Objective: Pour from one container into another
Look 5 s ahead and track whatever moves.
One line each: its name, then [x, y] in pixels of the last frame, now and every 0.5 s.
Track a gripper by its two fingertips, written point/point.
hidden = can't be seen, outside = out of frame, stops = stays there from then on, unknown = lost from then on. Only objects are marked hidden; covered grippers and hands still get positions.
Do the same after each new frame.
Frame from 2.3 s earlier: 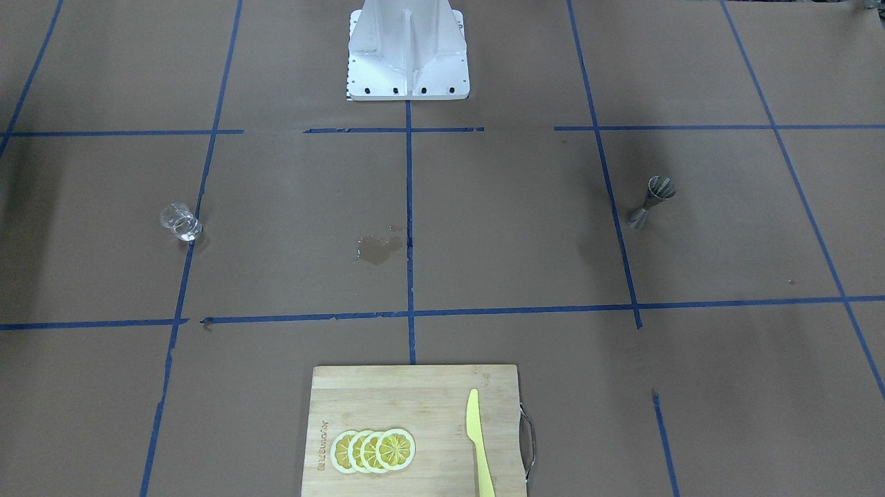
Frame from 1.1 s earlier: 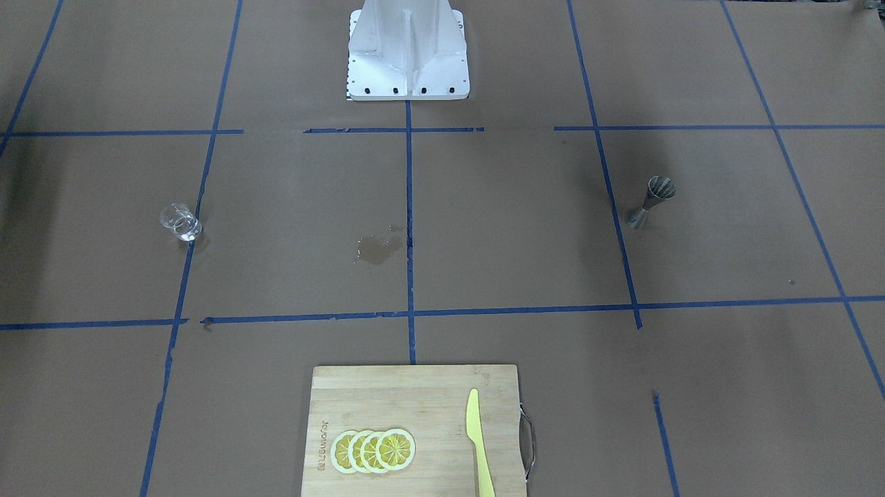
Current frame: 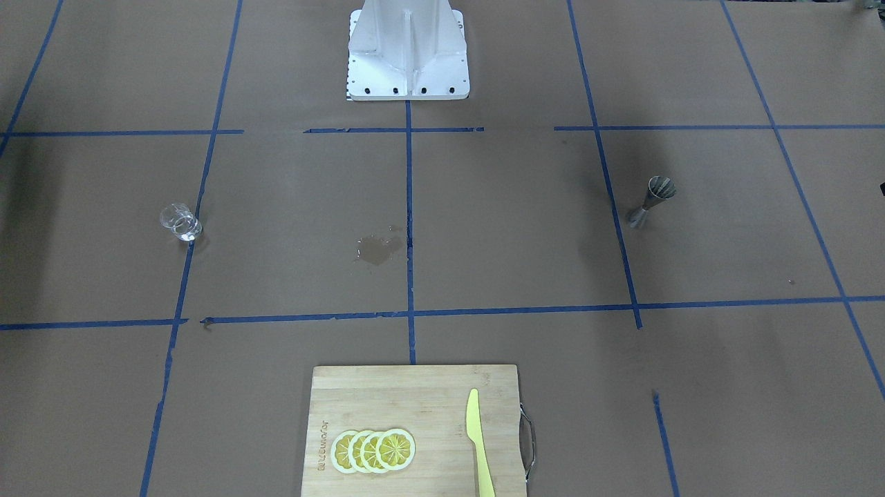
robot's left gripper: outside/[884, 193] outside/[873, 208] [825, 242]/[775, 235] [778, 207]/[736, 199] [775, 190]/[731, 183] [738, 179]/[698, 172] [710, 164]/[669, 156] [693, 162]/[650, 155] [666, 165]/[624, 158] [660, 169]/[617, 163] [665, 180]/[620, 176]

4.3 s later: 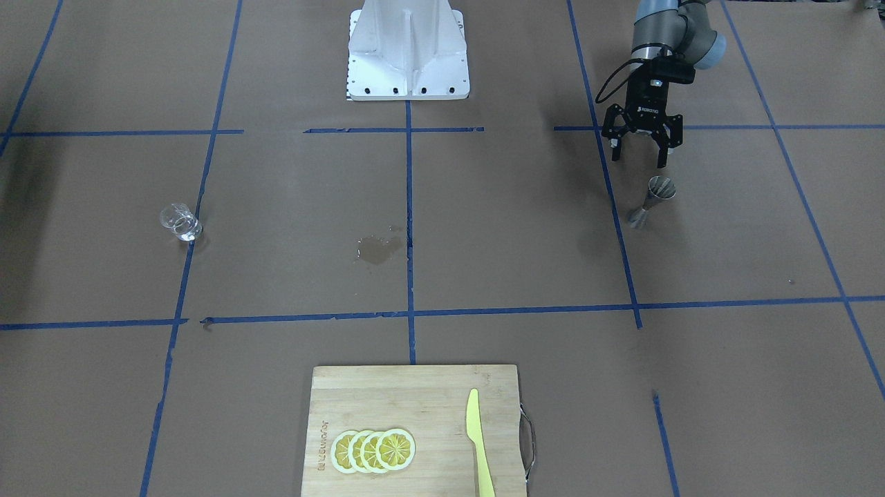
steel jigger: [653, 200] [653, 200] [653, 200] [653, 200] [653, 200] [653, 200] [654, 199] [656, 198] [657, 195] [652, 191] [640, 184]
robot's left gripper: [660, 168]/[617, 162] [663, 174]/[619, 168] [671, 191]/[625, 188] [665, 208]/[620, 206] [669, 216]/[624, 215] [665, 219]/[624, 218] [664, 222]/[632, 221] [659, 223]/[641, 223] [658, 222]/[648, 221] [657, 218]/[647, 218] [646, 210]/[636, 208]

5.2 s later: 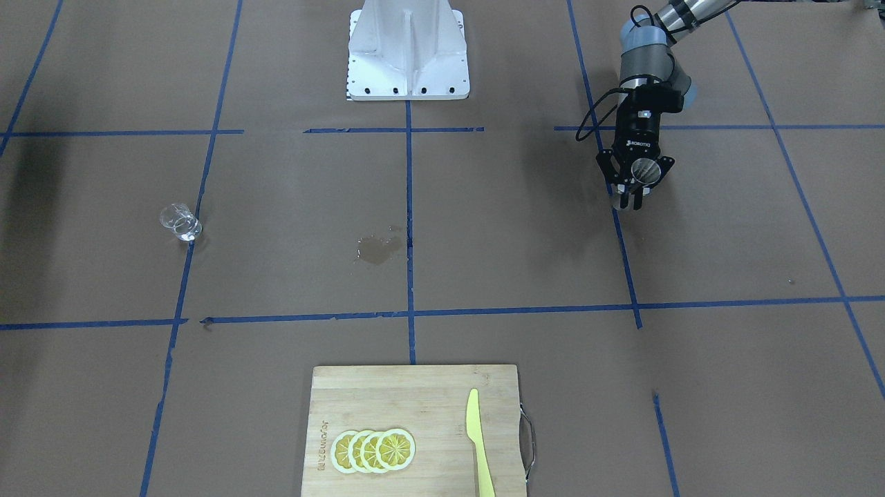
steel jigger: [636, 182] [626, 181] [619, 181] stops
robot's left gripper: [637, 210]/[626, 208] [622, 210]/[611, 208] [616, 211]/[606, 209] stops
robot's right gripper: outside [16, 239]/outside [109, 205]/[59, 219] [177, 183]/[126, 193] [213, 163]/[160, 169] [225, 177]/[174, 181] [223, 183]/[173, 187] [213, 201]/[163, 203] [208, 213]/[158, 213] [203, 219]/[153, 218] [209, 223]/[158, 222]

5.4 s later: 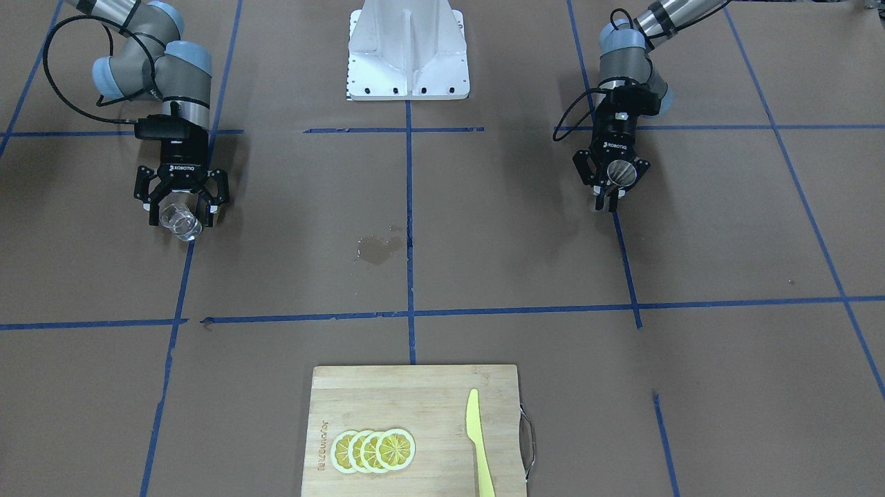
steel jigger: [614, 182] [614, 182] [614, 182] [614, 182] [614, 182] [592, 180] [558, 177] [514, 173] [473, 175] [448, 175] [429, 174]
clear glass measuring cup: [181, 222] [182, 222] [184, 222] [194, 221] [207, 220] [243, 205] [275, 185] [304, 161] [321, 133] [337, 121] [353, 117]
robot's left gripper: [612, 212]/[601, 210] [611, 212]/[601, 210] [612, 212]/[601, 210] [611, 211]/[601, 209] [611, 211]/[600, 209] [598, 210]/[587, 208] [556, 206]/[545, 204] [513, 203]/[503, 199] [470, 205]/[460, 199] [430, 206]/[421, 200] [406, 200]/[397, 192]
robot's right gripper: [207, 229]/[157, 228] [205, 232]/[157, 231] [205, 235]/[164, 234] [198, 239]/[171, 238] [222, 236]/[194, 237] [259, 224]/[229, 226] [295, 200]/[264, 204] [323, 177]/[290, 182] [339, 150]/[306, 155] [363, 128]/[331, 133] [380, 129]/[349, 135]

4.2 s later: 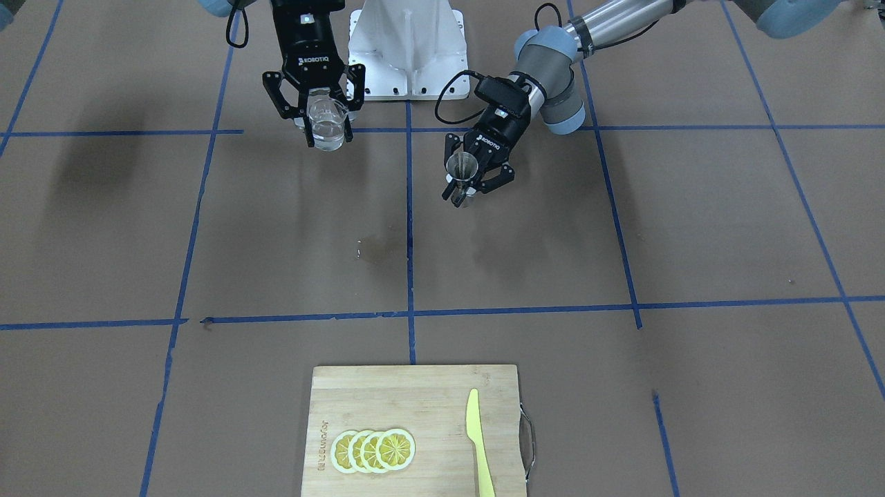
steel jigger: [462, 175] [443, 174] [423, 173] [406, 172] [404, 171] stops
clear glass measuring cup: [326, 123] [342, 119] [358, 116] [372, 114] [371, 119] [371, 125] [370, 129] [369, 131] stops
robot's left gripper: [457, 206]/[448, 200] [423, 205]/[414, 198] [401, 200]/[392, 192] [394, 200]/[386, 193] [390, 199]/[382, 191] stops
robot's right gripper: [346, 140]/[313, 145] [369, 127]/[337, 133] [384, 129]/[353, 134] [388, 131]/[357, 135] [382, 139]/[351, 141] [382, 141]/[353, 142] [379, 149]/[352, 149] [376, 151]/[350, 151] [373, 152]/[348, 151] stops

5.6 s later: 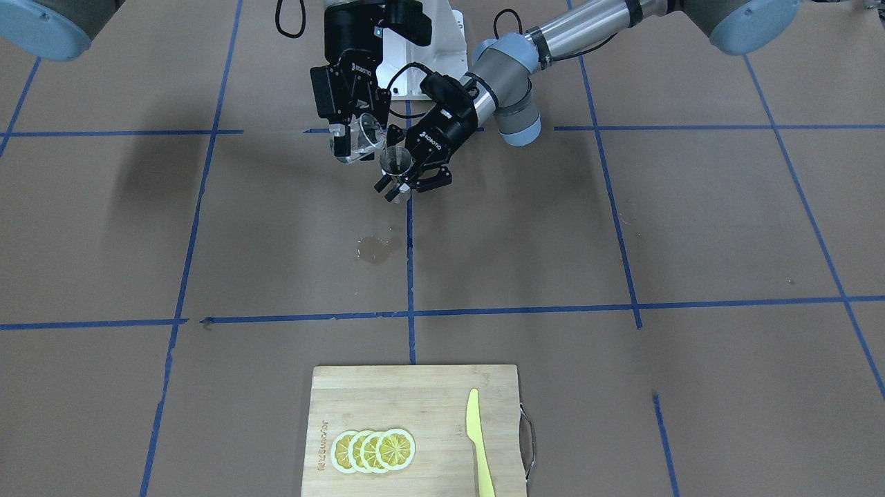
steel jigger: [398, 171] [397, 171] [396, 171] [396, 171] [396, 171] [396, 171] [399, 171] [411, 169] [424, 167] [456, 167] [517, 171]
clear glass measuring cup: [364, 137] [364, 136] [364, 135] [363, 135] [362, 134] [365, 132] [366, 129] [358, 127] [350, 124] [327, 130] [279, 148]
robot's left gripper: [386, 199]/[377, 191] [384, 198]/[375, 191] [383, 198]/[375, 191] [383, 199]/[375, 192] [383, 199]/[375, 191] [383, 199]/[375, 191] [382, 198]/[374, 191] [384, 198]/[375, 190] [401, 196]/[392, 189] [430, 192]/[421, 185] [477, 195]/[467, 188]
robot's right gripper: [365, 158]/[344, 154] [366, 157]/[346, 153] [366, 156]/[348, 151] [366, 154]/[349, 148] [364, 154]/[348, 147] [365, 153]/[349, 146] [374, 148]/[354, 143] [379, 145]/[355, 141] [371, 145]/[341, 142] [354, 147]/[320, 148] [314, 164]/[279, 166]

